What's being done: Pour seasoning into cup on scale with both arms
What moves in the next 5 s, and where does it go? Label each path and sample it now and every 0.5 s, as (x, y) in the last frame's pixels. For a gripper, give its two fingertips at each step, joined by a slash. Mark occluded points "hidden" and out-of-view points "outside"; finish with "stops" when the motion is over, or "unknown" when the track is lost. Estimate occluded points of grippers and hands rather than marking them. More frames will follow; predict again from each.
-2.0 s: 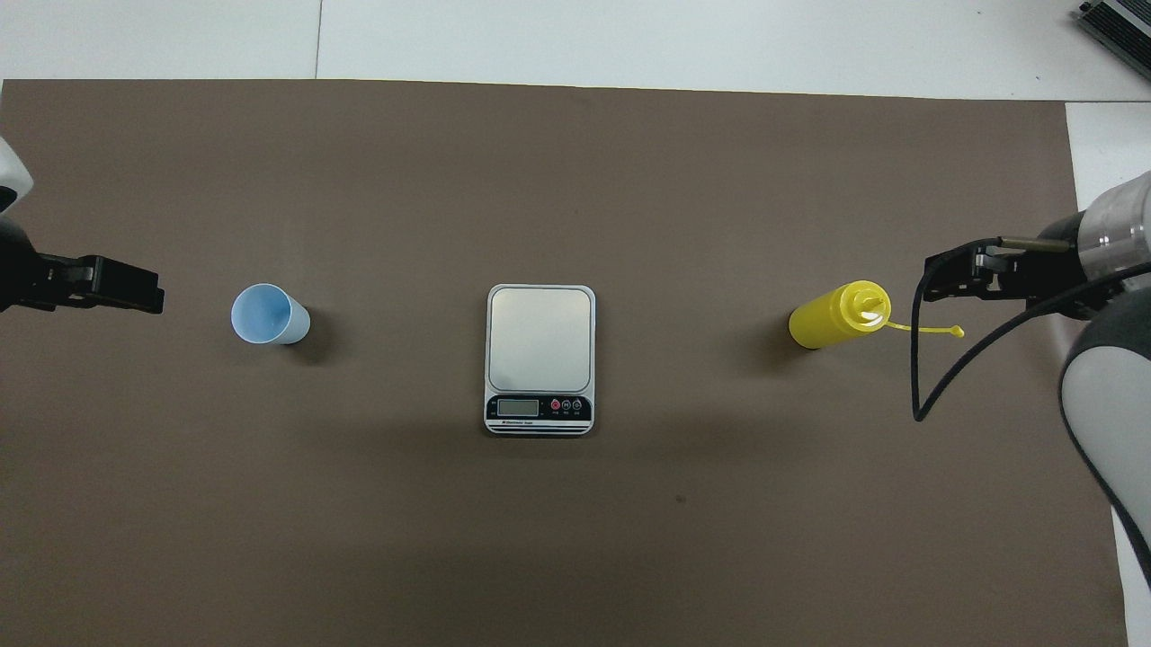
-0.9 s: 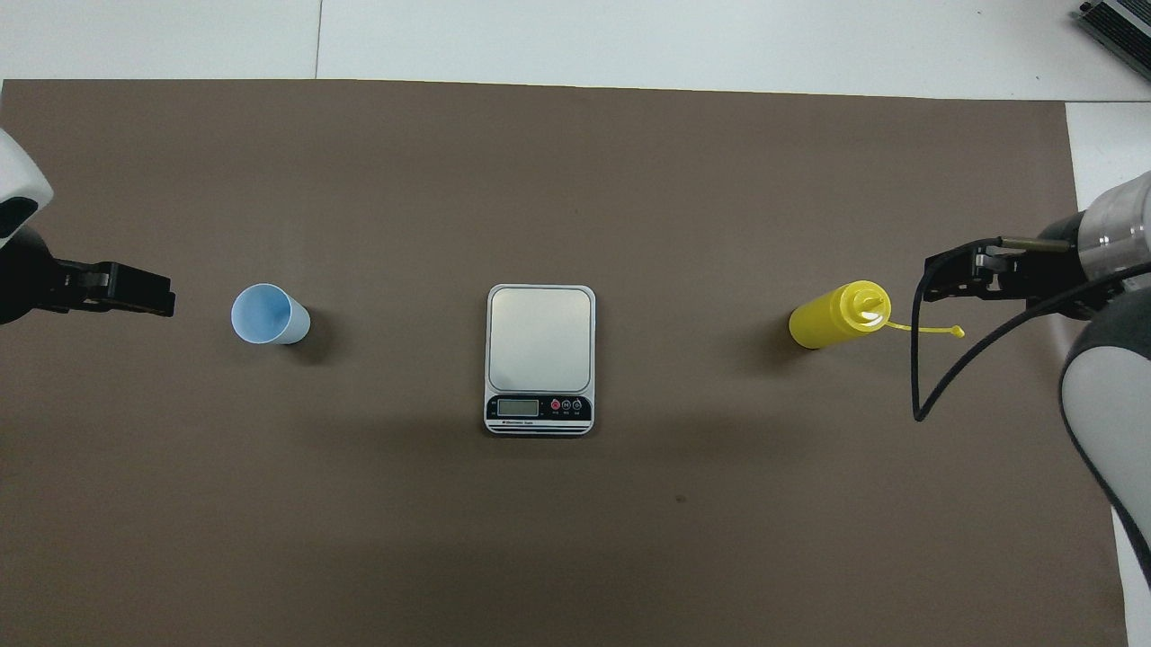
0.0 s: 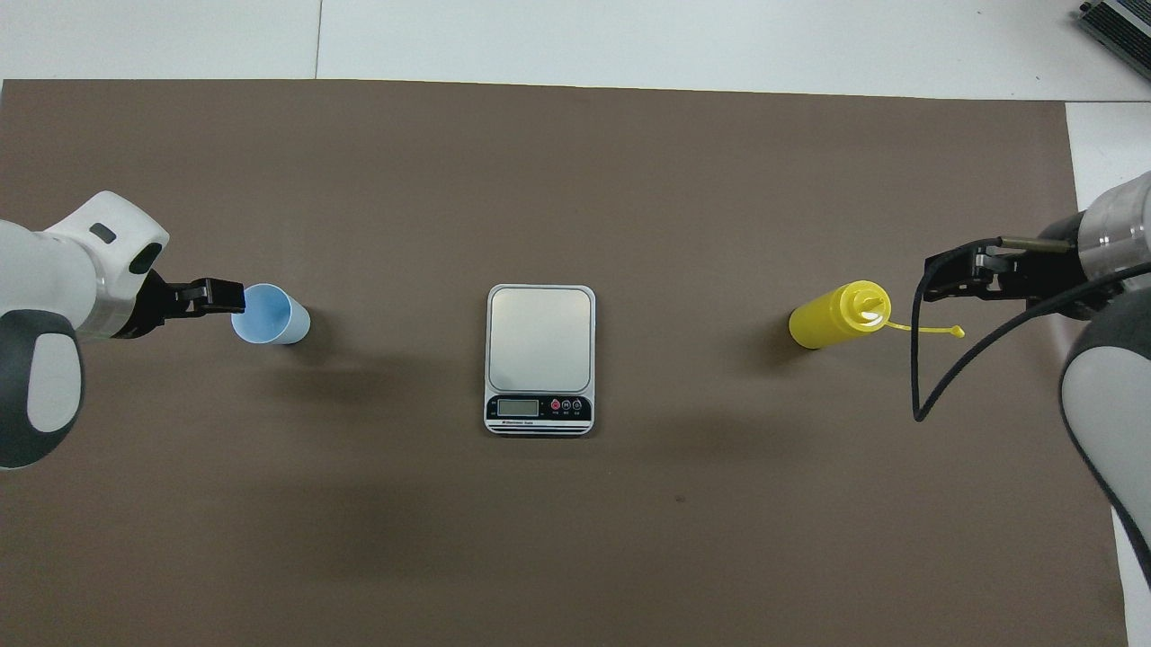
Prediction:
blue plastic cup: (270, 315) (270, 315) (270, 315) (267, 303) (309, 276) (417, 291) (519, 329) (536, 327) stops
robot's left gripper: (231, 301)/(156, 313) (253, 318)/(187, 336) (269, 316)/(213, 335) (249, 317)/(244, 319) (254, 274)/(252, 275) (389, 293)/(387, 293) (493, 331)/(491, 331) (510, 329)/(508, 329) (513, 327)/(510, 327) (527, 315)/(479, 321) (406, 268)/(328, 278)
robot's right gripper: (1027, 303)/(931, 290) (1027, 303)/(931, 290) (1027, 303)/(931, 290) (1027, 303)/(931, 290) (1027, 303)/(931, 290) (1027, 303)/(931, 290) (1027, 303)/(931, 290) (1027, 303)/(931, 290) (1043, 304)/(948, 288) (1046, 311)/(950, 295) (1048, 308)/(963, 268)

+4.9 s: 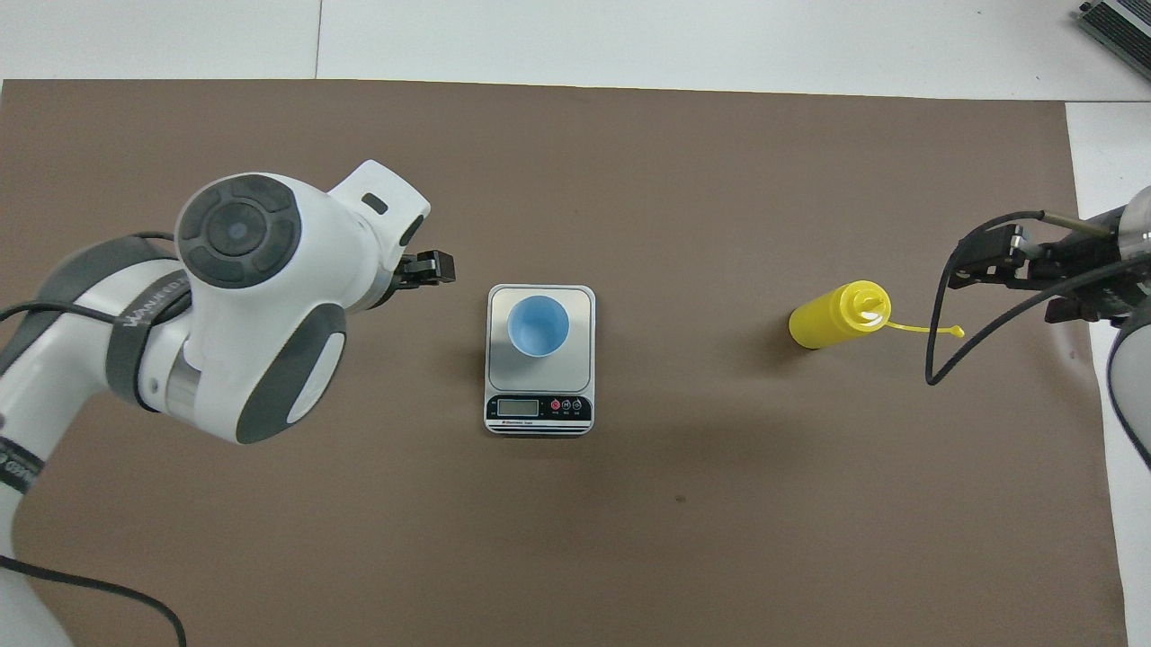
yellow squeeze bottle: (838, 315) (838, 315) (838, 315) (838, 315) (838, 315) (836, 318) (818, 287) (750, 252) (678, 253) (639, 257) (629, 248)
robot's left gripper: (427, 272)/(351, 282) (334, 269)/(250, 272) (214, 292)/(123, 287) (160, 300)/(63, 294) (145, 295)/(44, 293) (156, 306)/(57, 305) stops
robot's right gripper: (1048, 309)/(957, 277) (1036, 315)/(985, 252) (949, 308)/(920, 242) (899, 321)/(880, 256) (861, 338)/(846, 274) (842, 349)/(829, 292) (821, 318)/(815, 275) (752, 280)/(750, 242) (693, 272)/(689, 234) (646, 280)/(635, 242) (634, 275)/(615, 240)

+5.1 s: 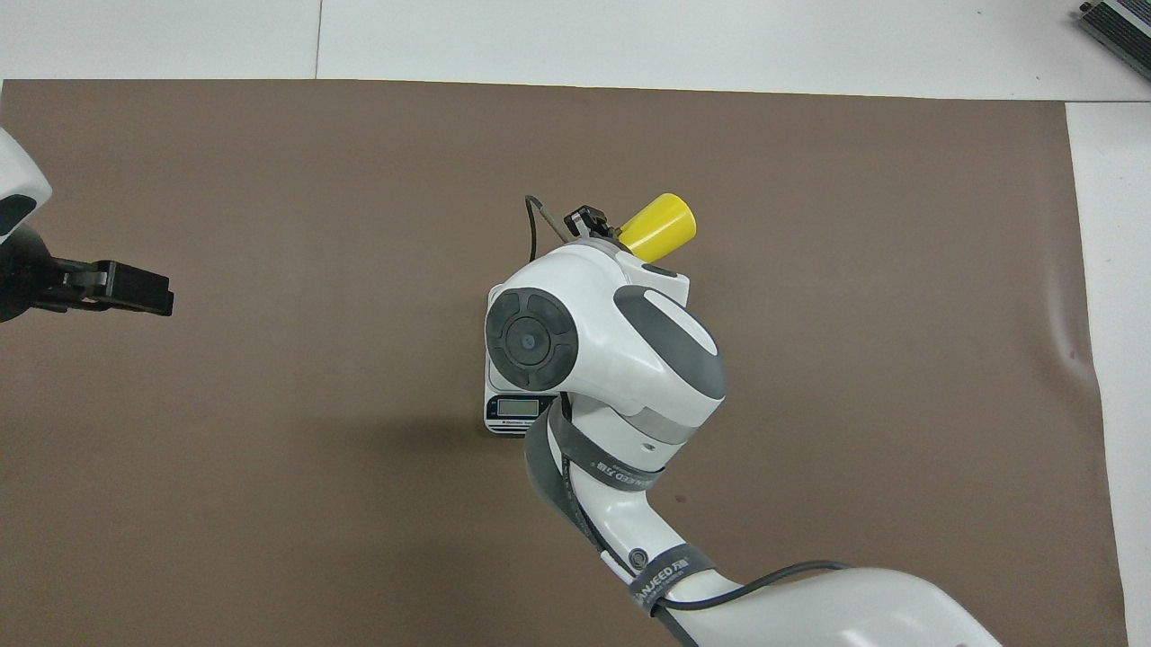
yellow squeeze bottle: (628, 244) (623, 224) (603, 223) (602, 221) (617, 223) (634, 242) (660, 236) (709, 249) (769, 281) (787, 312) (791, 322)
robot's right gripper: (635, 268)/(614, 234) (637, 235)/(609, 205) (616, 237)/(584, 212) (611, 240)/(579, 216) (634, 228)/(610, 194) (644, 260)/(643, 218) (660, 267)/(668, 228) (712, 277)/(719, 239) (762, 304)/(765, 265) (779, 337)/(783, 300) (799, 354)/(807, 287)

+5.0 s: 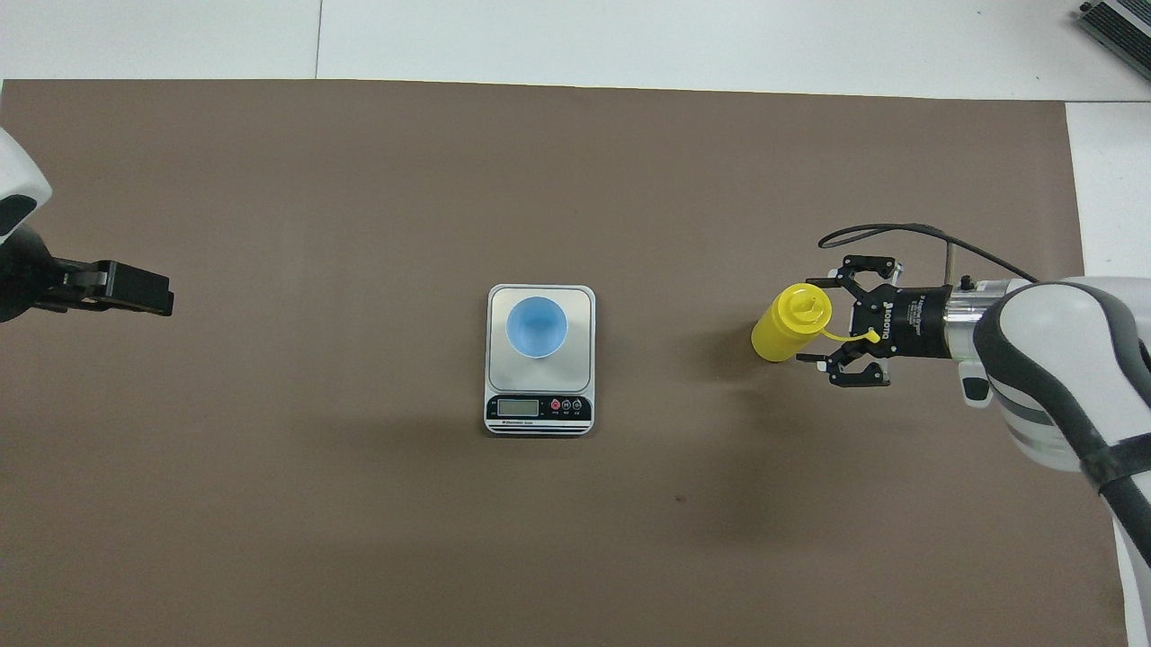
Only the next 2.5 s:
robot's right gripper: (798, 354)/(807, 286) (869, 365)/(861, 296) (947, 347)/(908, 283) (916, 354)/(843, 325) (980, 317)/(889, 301) (1052, 289)/(952, 271)

